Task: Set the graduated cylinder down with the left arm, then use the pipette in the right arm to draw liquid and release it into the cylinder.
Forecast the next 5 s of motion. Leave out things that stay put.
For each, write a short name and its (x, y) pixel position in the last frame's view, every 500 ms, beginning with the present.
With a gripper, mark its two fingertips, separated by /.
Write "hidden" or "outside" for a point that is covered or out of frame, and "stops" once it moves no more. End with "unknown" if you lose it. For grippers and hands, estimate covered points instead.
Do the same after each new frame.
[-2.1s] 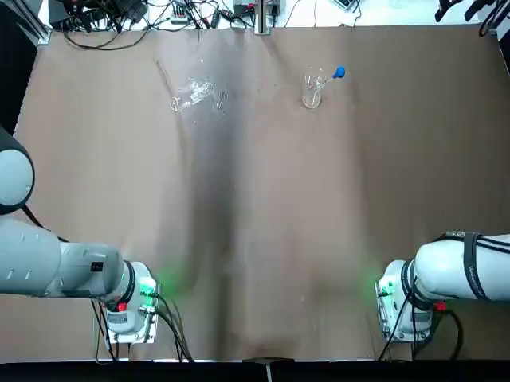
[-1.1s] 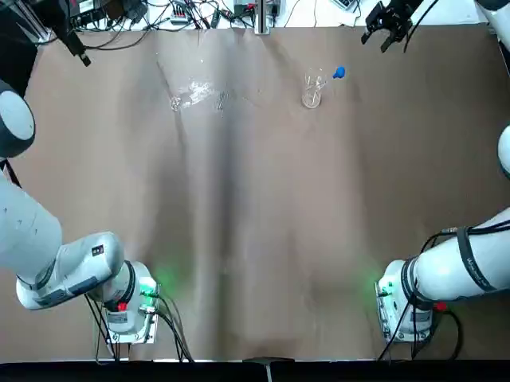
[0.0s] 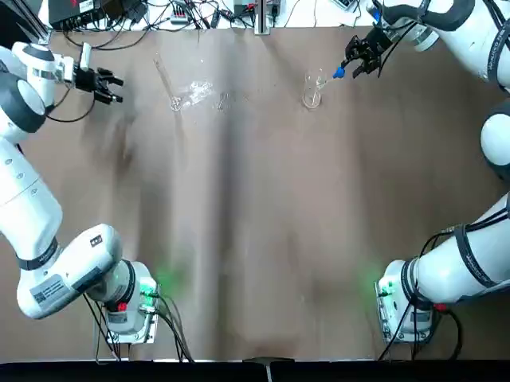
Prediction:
clear glass graduated cylinder: (168, 84) (168, 84) (168, 84) (168, 84) (168, 84) (168, 84) (168, 84) (168, 82) (167, 81) (175, 79) (198, 77)
left gripper: (123, 83)/(122, 100) (147, 88)/(146, 106) (159, 78)/(159, 100) (166, 78)/(165, 102) (174, 77)/(173, 100) (175, 79)/(175, 97) (175, 82)/(175, 94) (175, 82)/(175, 93) (175, 83)/(175, 92) (183, 82)/(182, 90) (207, 80)/(205, 90)
right gripper: (343, 67)/(354, 77) (337, 70)/(348, 80) (337, 71)/(347, 80) (336, 71)/(345, 80) (338, 72)/(342, 77) (339, 71)/(342, 76) (339, 70)/(342, 75) (338, 69)/(343, 76) (337, 68)/(344, 76) (337, 68)/(344, 76) (337, 64)/(343, 71)

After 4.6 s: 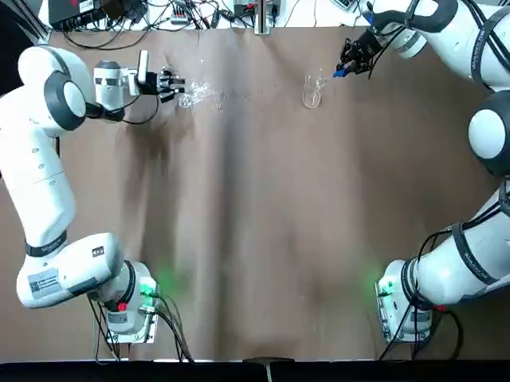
clear glass graduated cylinder: (177, 79) (204, 77) (234, 83) (252, 93) (254, 101) stops
glass pipette with blue bulb: (328, 81) (328, 78) (328, 76) (328, 72) (328, 69) (329, 65) (330, 58) (331, 54) (331, 51) (331, 48) (331, 46)
left gripper: (185, 81)/(184, 90) (213, 81)/(212, 91) (242, 87)/(241, 97) (259, 96)/(257, 106) (259, 99)/(258, 112) (247, 87)/(247, 111) (221, 79)/(219, 102) (194, 63)/(191, 80) (175, 55)/(173, 64) (149, 52)/(154, 55) (115, 45)/(136, 45)
right gripper: (337, 68)/(344, 76) (337, 63)/(343, 70) (338, 60)/(343, 66) (338, 54)/(343, 60) (338, 50)/(343, 56) (338, 45)/(342, 51) (339, 38)/(344, 43) (339, 33)/(344, 38) (339, 30)/(345, 35) (339, 26)/(345, 31) (339, 24)/(345, 28)

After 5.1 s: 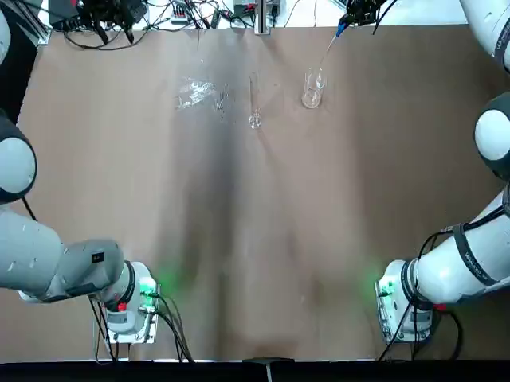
glass pipette with blue bulb: (331, 45) (330, 44) (328, 42) (322, 41) (308, 42) (297, 39) (286, 37) (276, 36) (272, 36) stops
left gripper: (106, 43)/(131, 42) (98, 35)/(127, 35) (95, 33)/(126, 34) (93, 26)/(128, 23) stops
right gripper: (339, 23)/(345, 28) (338, 22)/(344, 27) (336, 20)/(342, 24) (331, 18)/(336, 23) (317, 18)/(323, 23) (307, 15)/(312, 20) (296, 12)/(302, 16) (287, 10)/(292, 15) (282, 11)/(288, 16) stops

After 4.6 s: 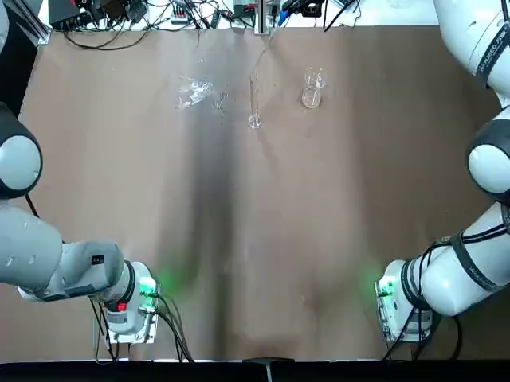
glass pipette with blue bulb: (271, 37) (272, 40) (270, 45) (269, 47) (268, 49) stops
right gripper: (281, 12)/(287, 17) (281, 15)/(287, 19) (280, 20)/(285, 25) (279, 22)/(284, 27) (277, 24)/(283, 29) stops

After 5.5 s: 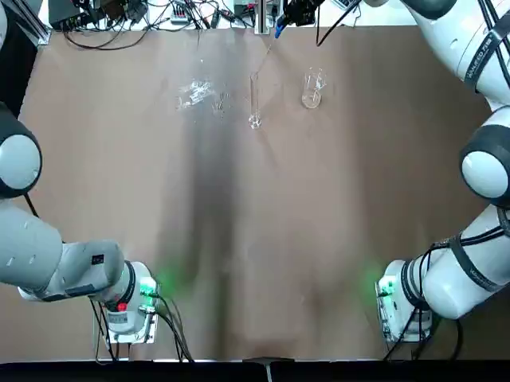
glass pipette with blue bulb: (269, 50) (270, 48) (272, 47) (274, 46) (275, 45) (283, 38) (307, 25) (320, 30) (321, 48) (323, 66) (323, 71)
right gripper: (278, 25)/(283, 29) (279, 23)/(284, 27) (281, 22)/(285, 26) (282, 20)/(287, 24) (283, 19)/(288, 23) (289, 12)/(295, 16) outside outside outside (331, 43)/(336, 47) (328, 45)/(335, 50)

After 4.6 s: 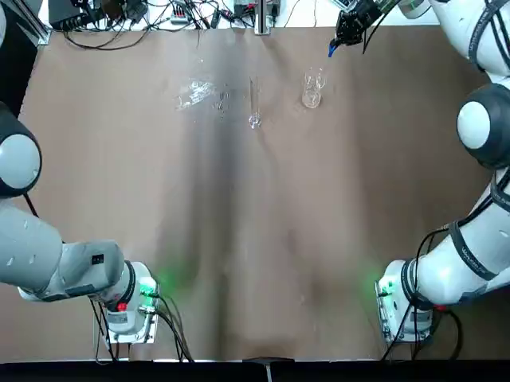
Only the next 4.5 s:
right gripper: (331, 43)/(336, 47) (328, 45)/(335, 51) (325, 47)/(334, 55) (323, 47)/(334, 57) (327, 39)/(341, 51) (337, 36)/(354, 46) (370, 34)/(391, 37) (400, 30)/(425, 29) (411, 34)/(437, 33) (417, 37)/(443, 35)

